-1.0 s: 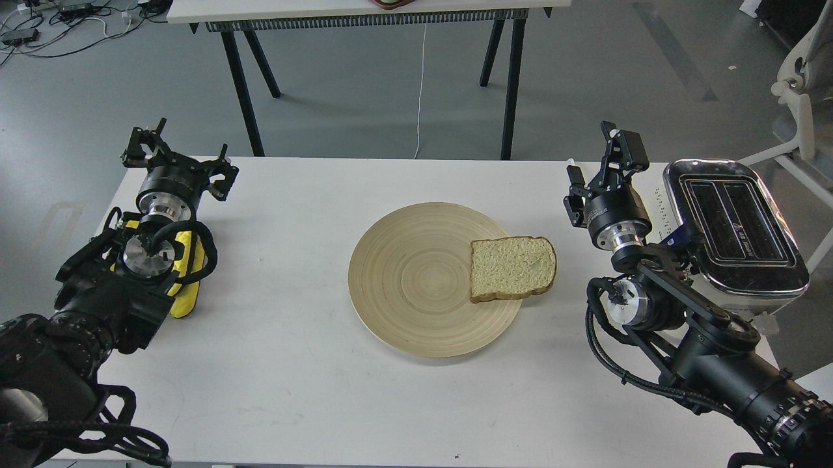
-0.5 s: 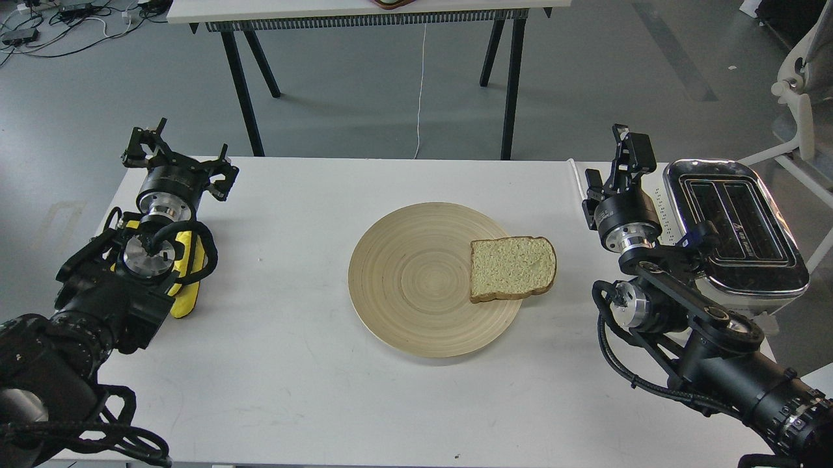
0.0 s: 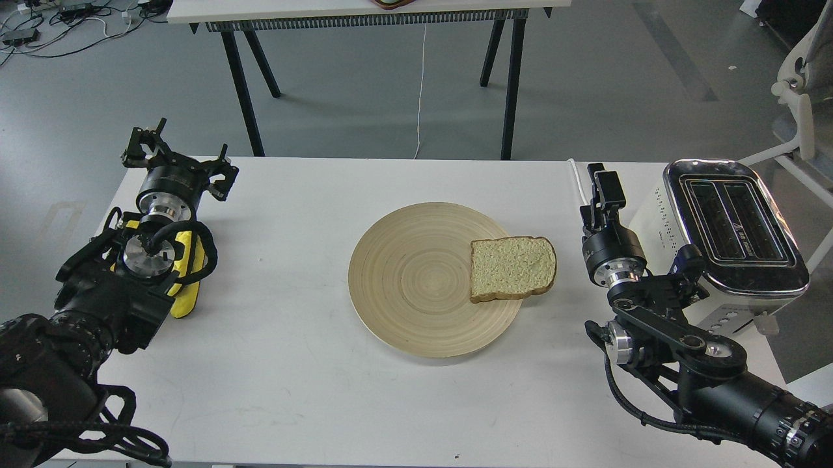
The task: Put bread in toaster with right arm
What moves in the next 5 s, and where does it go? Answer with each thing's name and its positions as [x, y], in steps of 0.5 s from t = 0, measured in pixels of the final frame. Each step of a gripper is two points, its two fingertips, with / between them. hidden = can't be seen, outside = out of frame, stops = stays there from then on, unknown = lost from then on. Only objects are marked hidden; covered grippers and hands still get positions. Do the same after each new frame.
slice of bread: [513, 268] [513, 268] [513, 268] [564, 220] [631, 160] [702, 107] [743, 155] [748, 189] [745, 207] [734, 208] [725, 218]
robot's right gripper: [591, 168]/[584, 206] [578, 210]/[577, 246] [544, 240]/[545, 260] [538, 250]/[538, 251] [578, 199]/[578, 199] [756, 78]/[756, 79] [812, 161]/[813, 161] [790, 168]/[804, 184] [759, 154]/[781, 182] [739, 129]/[759, 157] [739, 50]/[739, 91]

